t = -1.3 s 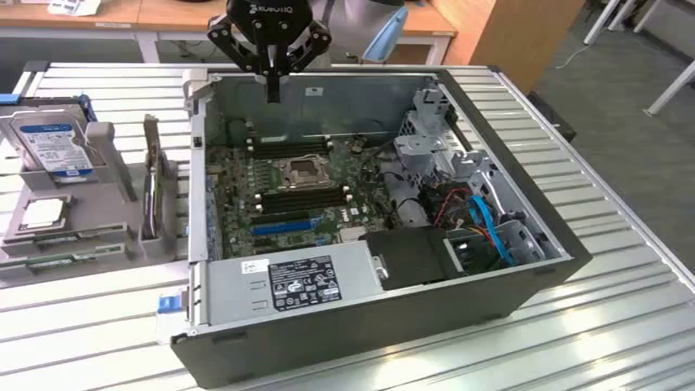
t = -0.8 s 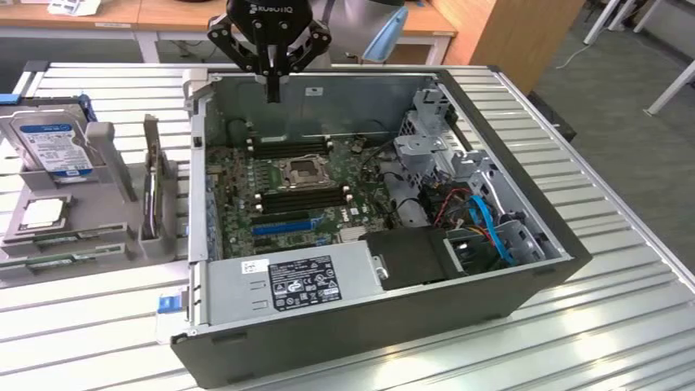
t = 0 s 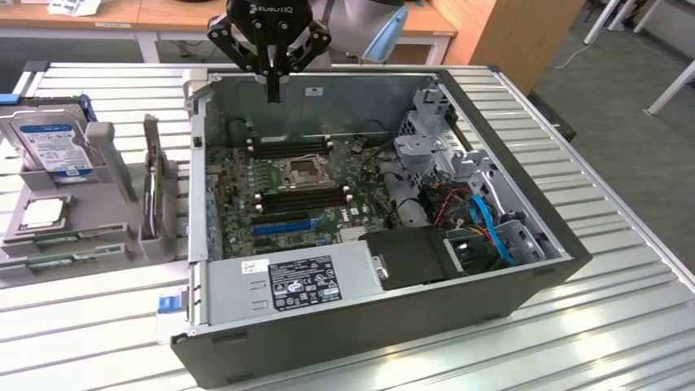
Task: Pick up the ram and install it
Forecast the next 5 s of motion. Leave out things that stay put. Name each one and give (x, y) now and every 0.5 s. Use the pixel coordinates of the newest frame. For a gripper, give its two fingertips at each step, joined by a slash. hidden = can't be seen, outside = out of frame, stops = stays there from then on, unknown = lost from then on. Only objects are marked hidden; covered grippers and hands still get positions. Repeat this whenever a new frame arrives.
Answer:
black Robotiq gripper: (270, 102)/(277, 102) (267, 102)/(273, 102) (264, 102)/(270, 102) (261, 102)/(266, 102) (257, 102)/(263, 102) (251, 102)/(256, 102) (244, 103)/(250, 103) (238, 103)/(243, 103) (232, 103)/(238, 103) (226, 103)/(232, 103) (221, 103)/(226, 103)

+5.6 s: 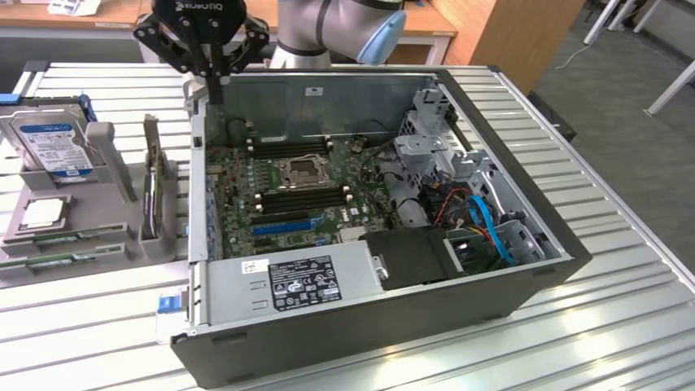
black Robotiq gripper: (214, 103)/(219, 103) (204, 104)/(210, 104) (194, 104)/(200, 104) (184, 104)/(190, 104) (174, 105)/(181, 105) (165, 105)/(171, 105) (155, 105)/(162, 105) (145, 105)/(152, 105) (134, 106)/(141, 106) (123, 106)/(130, 106) (112, 106)/(118, 106)

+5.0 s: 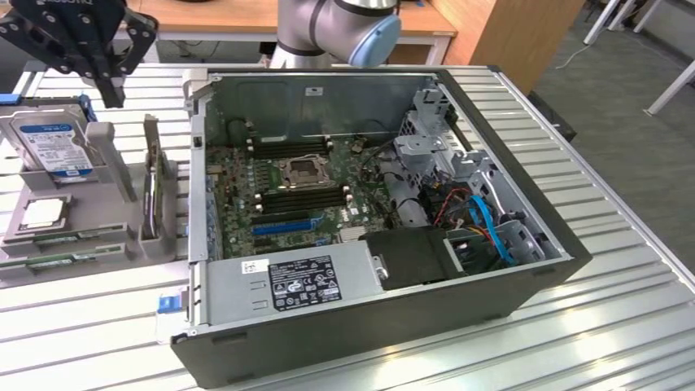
black Robotiq gripper: (112, 106)/(118, 106) (101, 107)/(108, 106) (90, 108)/(97, 107) (79, 108)/(86, 107) (68, 109)/(75, 108) (57, 109)/(64, 108) (46, 109)/(52, 108) (35, 110)/(41, 109) (25, 110)/(31, 109) (20, 110)/(27, 109) (18, 110)/(25, 109)

